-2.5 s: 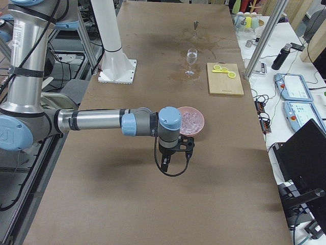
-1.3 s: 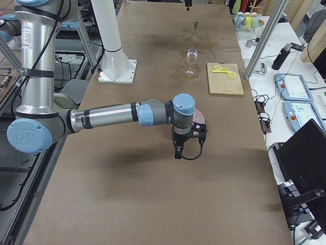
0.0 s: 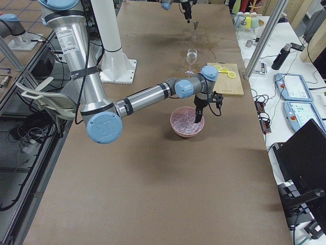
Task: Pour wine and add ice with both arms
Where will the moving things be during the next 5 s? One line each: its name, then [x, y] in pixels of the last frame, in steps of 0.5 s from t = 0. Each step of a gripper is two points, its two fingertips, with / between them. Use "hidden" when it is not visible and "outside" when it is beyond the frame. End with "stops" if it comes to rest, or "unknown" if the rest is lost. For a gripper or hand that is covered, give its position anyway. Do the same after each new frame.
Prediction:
robot's left gripper: [190, 19]/[188, 23] [191, 21]/[189, 26] [191, 24]/[190, 28] [192, 25]/[190, 28] [192, 24]/[190, 28] [191, 27]/[189, 31] [191, 27]/[189, 31] [192, 27]/[190, 31] stops
robot's right gripper: [197, 111]/[197, 122] [193, 116]/[191, 127] [191, 122]/[190, 131] [191, 122]/[190, 130] [192, 123]/[191, 131] [192, 127]/[191, 131] [192, 126]/[191, 130] [194, 125]/[193, 129] stops

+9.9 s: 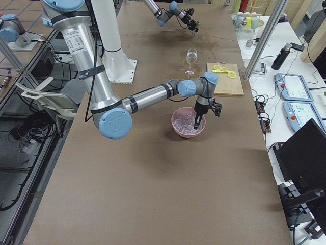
steel jigger: [196, 28] [200, 27] [204, 26] [205, 27] [204, 30] [201, 36] [197, 40] stops
clear ice cube: [185, 131] [185, 131] [185, 131] [185, 131] [185, 131] [185, 131] [185, 131] [185, 130] [188, 128] [193, 123] [197, 117]
robot's left gripper: [197, 30]/[197, 31] [198, 30]/[198, 31] [204, 28]/[203, 29] [210, 26]/[209, 28] [209, 28]/[209, 30] [202, 40]/[201, 41] [199, 44]/[198, 45] [198, 43]/[197, 44] [200, 42]/[198, 43] stops
robot's right gripper: [195, 129]/[195, 129] [196, 125]/[195, 128] [193, 120]/[191, 126] [189, 124]/[187, 130] [187, 126]/[186, 131] [186, 129]/[185, 131] [186, 128]/[185, 132] [185, 128]/[185, 131] [189, 127]/[188, 129] [195, 122]/[194, 124] [200, 111]/[199, 114]

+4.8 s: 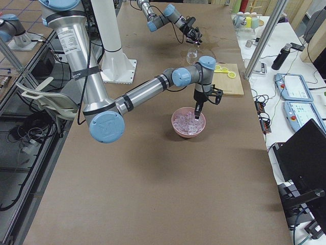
clear ice cube: [197, 119] [198, 113] [200, 107] [201, 101] [202, 101] [202, 100] [203, 97] [203, 89] [203, 80] [201, 70] [200, 60]
robot's right gripper: [198, 116]/[197, 119] [202, 105]/[201, 108] [202, 99]/[201, 102] [202, 97]/[202, 100] [202, 97]/[202, 100] [203, 96]/[203, 99] [204, 95]/[203, 98] [205, 85]/[204, 88] [204, 75]/[203, 78] [201, 63]/[201, 66] [200, 56]/[200, 58]

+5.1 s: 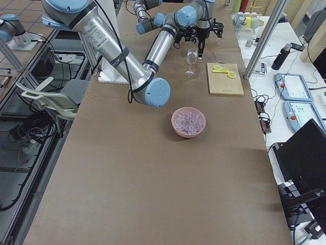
steel jigger: [193, 39] [194, 37] [194, 35] hidden hidden hidden hidden hidden hidden hidden [199, 22]
clear ice cube: [200, 58] [200, 55] [201, 52] [198, 50] [195, 48] [194, 48] [194, 49] [195, 50] [194, 52] [193, 55] [192, 57]
robot's left gripper: [202, 36]/[200, 38] [200, 36]/[198, 38] [200, 37]/[198, 39] [199, 34]/[197, 36] [199, 28]/[198, 30] [200, 24]/[199, 25] [202, 21]/[201, 22] [200, 22]/[200, 23] stops
robot's right gripper: [200, 55]/[200, 57] [200, 52]/[200, 54] [201, 49]/[201, 51] [197, 45]/[197, 47] [193, 43]/[194, 45] [193, 45]/[194, 47] [195, 47]/[195, 49] [194, 48]/[195, 50] [194, 45]/[195, 50] [202, 44]/[203, 52] [209, 63]/[210, 74]

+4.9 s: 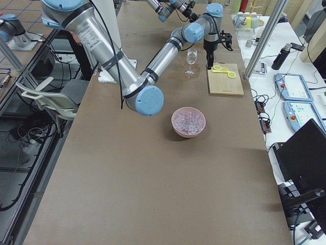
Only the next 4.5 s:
robot's left gripper: [199, 23]/[199, 24] [199, 23]/[199, 24] [200, 23]/[199, 25] [200, 23]/[199, 25] [200, 23]/[199, 25] [200, 23]/[199, 26] [199, 21]/[198, 26] [198, 18]/[196, 23] [198, 3]/[197, 6] outside
robot's right gripper: [208, 59]/[209, 69] [213, 97]/[215, 111] [196, 142]/[196, 159] [183, 157]/[180, 176] [183, 160]/[178, 178] [183, 161]/[177, 179] [182, 161]/[178, 179] [182, 159]/[179, 177] [182, 158]/[179, 176] [183, 156]/[180, 174]

